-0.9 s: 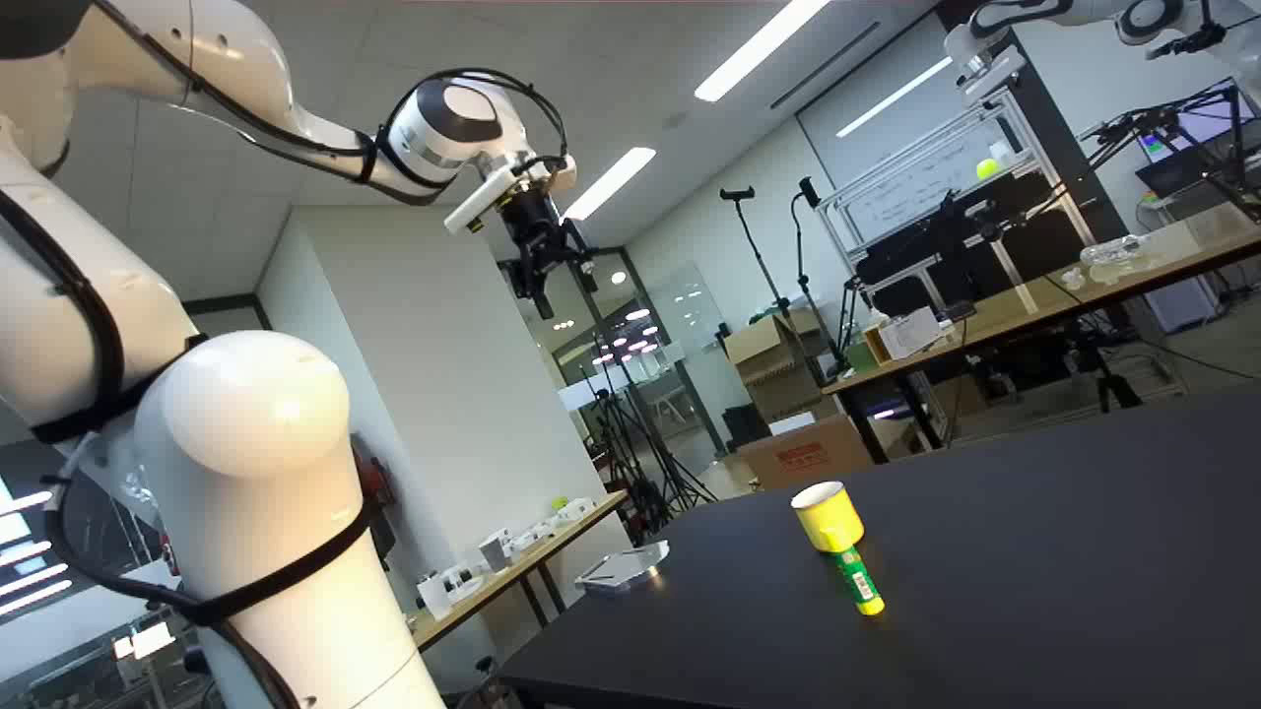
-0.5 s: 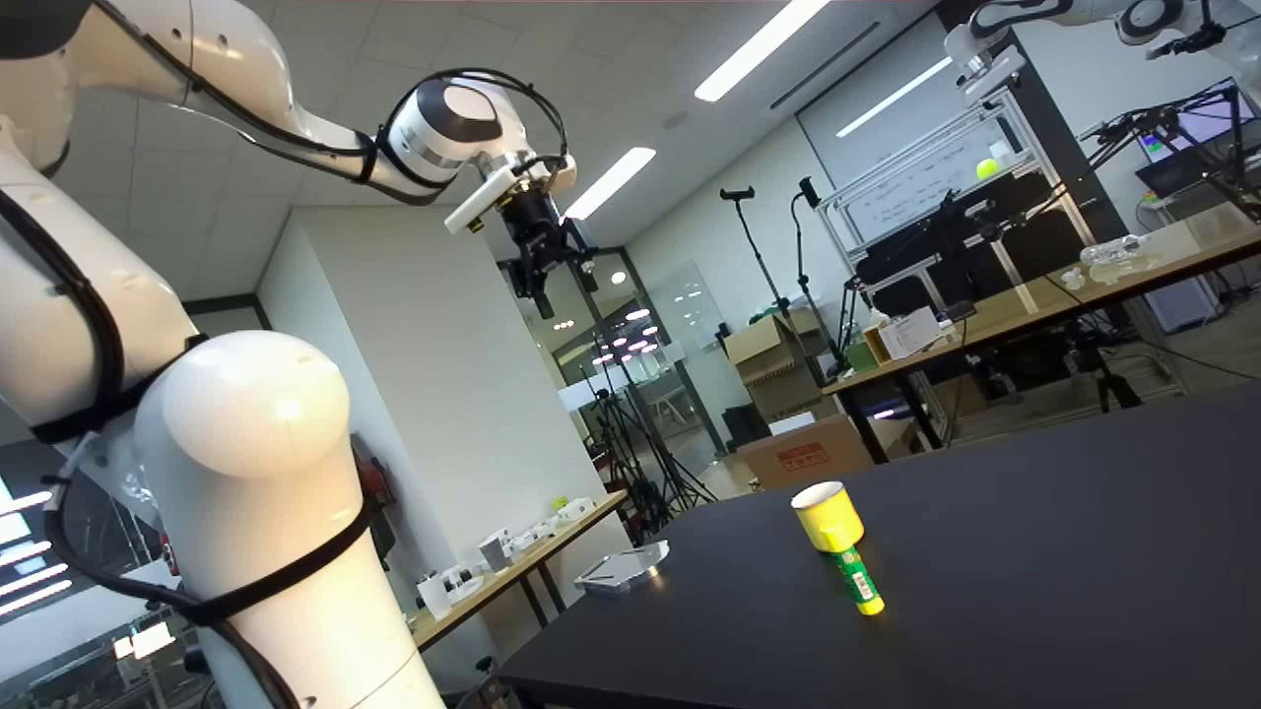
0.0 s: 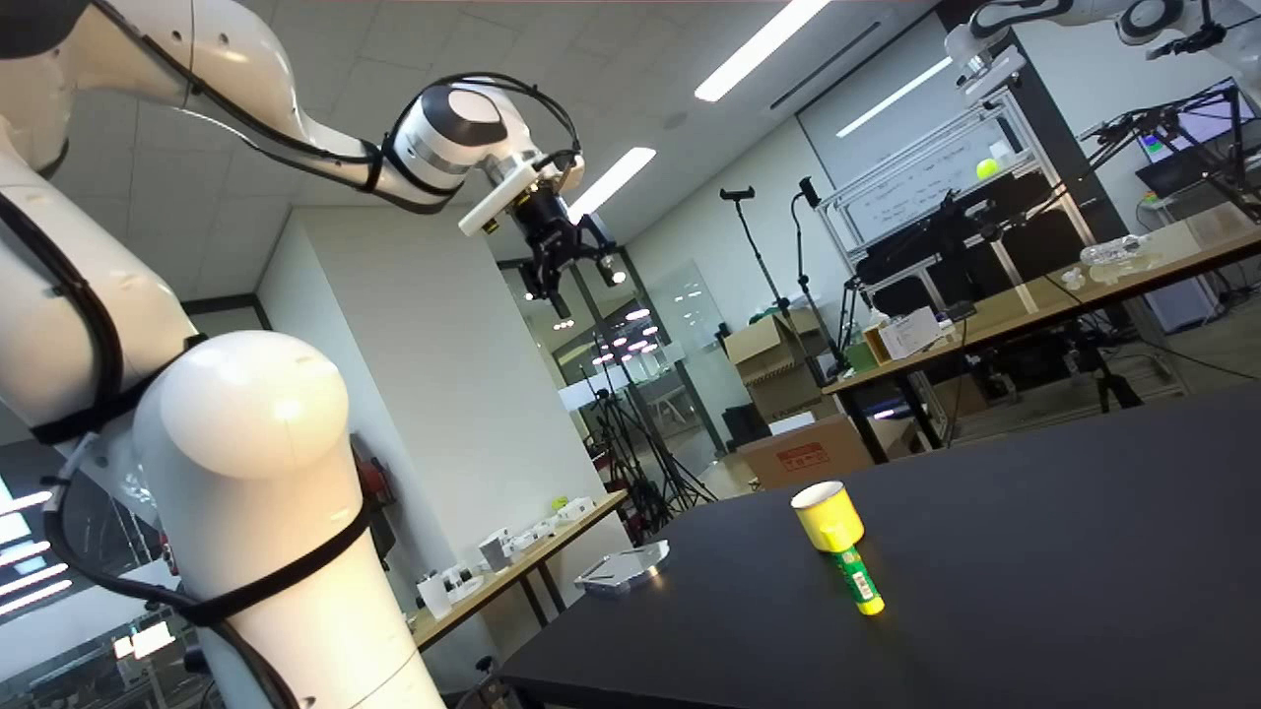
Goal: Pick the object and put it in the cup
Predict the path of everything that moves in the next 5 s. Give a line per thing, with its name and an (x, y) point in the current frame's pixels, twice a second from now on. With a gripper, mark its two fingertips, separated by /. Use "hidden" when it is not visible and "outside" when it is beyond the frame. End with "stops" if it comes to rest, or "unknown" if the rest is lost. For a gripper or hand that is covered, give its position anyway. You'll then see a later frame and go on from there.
green and yellow glue stick: (853, 571) (853, 571) (853, 571) (853, 571) (853, 571) (853, 571) (853, 571) (853, 571) (852, 569) (841, 534) (809, 464)
black two-finger robot gripper: (565, 317)/(613, 286) (654, 319)/(703, 289) (703, 348)/(754, 322) (735, 376)/(789, 355) (748, 417)/(805, 402) (781, 491)/(840, 481) (808, 533)/(862, 518) (822, 559)/(871, 550) (832, 571)/(868, 569) (829, 540)/(853, 537) (798, 471)/(821, 465)

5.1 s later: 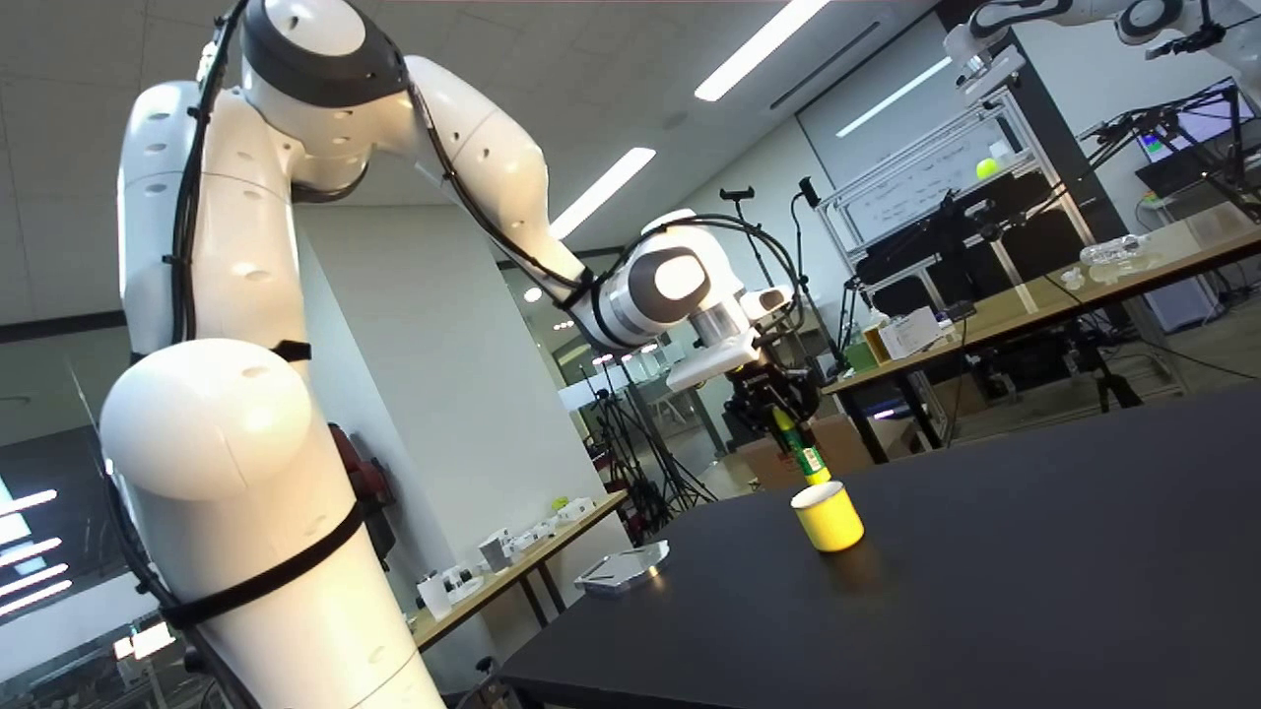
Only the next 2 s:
green and yellow glue stick: (800, 445) (802, 449) (807, 439) (798, 452) (807, 476)
black two-finger robot gripper: (788, 453)/(812, 445) (790, 457)/(814, 449) (797, 447)/(819, 437) (788, 456)/(810, 448) (797, 479)/(818, 471)

